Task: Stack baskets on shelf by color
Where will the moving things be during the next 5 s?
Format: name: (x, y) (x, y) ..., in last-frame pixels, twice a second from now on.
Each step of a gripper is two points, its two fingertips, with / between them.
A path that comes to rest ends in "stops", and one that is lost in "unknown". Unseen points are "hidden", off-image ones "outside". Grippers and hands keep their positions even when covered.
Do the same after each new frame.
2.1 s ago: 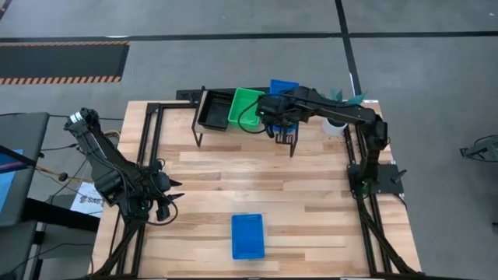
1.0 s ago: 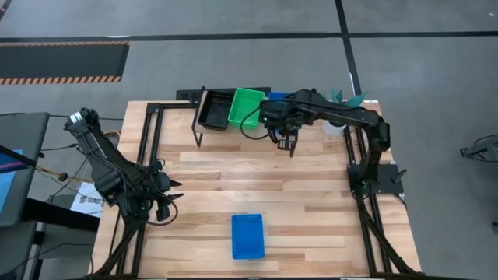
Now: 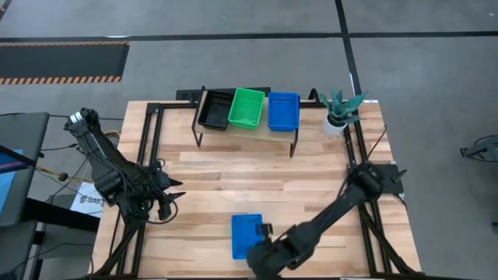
blue plastic basket: (247, 236) (249, 238) (247, 227) (245, 216) (263, 141) (271, 119) (277, 109) (283, 100) stops
robot's left gripper: (183, 184)/(185, 192) (185, 188)/(187, 196) (186, 195)/(188, 203) (186, 195)/(187, 203) (187, 191)/(188, 200) (187, 189)/(188, 199) stops
robot's right gripper: (255, 260)/(254, 255) (253, 272)/(252, 260) (250, 265)/(250, 256) (249, 239)/(249, 239) (255, 166)/(255, 166) (280, 124)/(280, 124) (283, 108)/(283, 108) (284, 114)/(284, 114) (283, 118)/(283, 118) stops

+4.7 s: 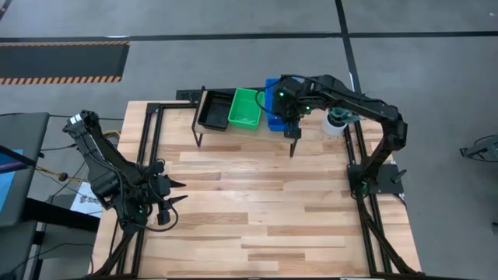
robot's left gripper: (186, 186)/(188, 195) (186, 186)/(188, 195) (186, 186)/(188, 195) (186, 185)/(188, 195) (186, 186)/(188, 195) (186, 185)/(188, 195) (186, 184)/(188, 194) (187, 183)/(188, 192) (181, 163)/(184, 173) (164, 137)/(166, 144) (173, 157)/(172, 164)
robot's right gripper: (281, 118)/(281, 117) (282, 119)/(282, 118) (282, 119)/(282, 118) (281, 119)/(281, 118) (280, 119)/(280, 118) (285, 118)/(286, 116) (281, 116)/(282, 112) (281, 118)/(282, 110) (292, 114)/(295, 104) (314, 131)/(316, 123) (311, 143)/(312, 137)

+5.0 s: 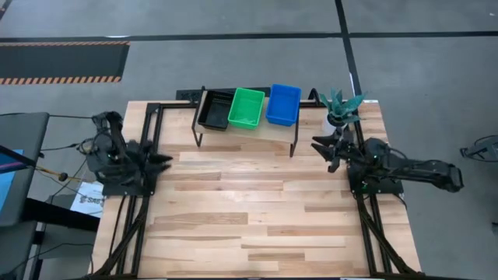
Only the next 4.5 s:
robot's left gripper: (173, 157)/(172, 164) (181, 184)/(178, 192) (179, 204)/(173, 212) (172, 215)/(165, 222) stops
robot's right gripper: (311, 143)/(312, 137) (309, 152)/(309, 145) (306, 158)/(307, 151) stops

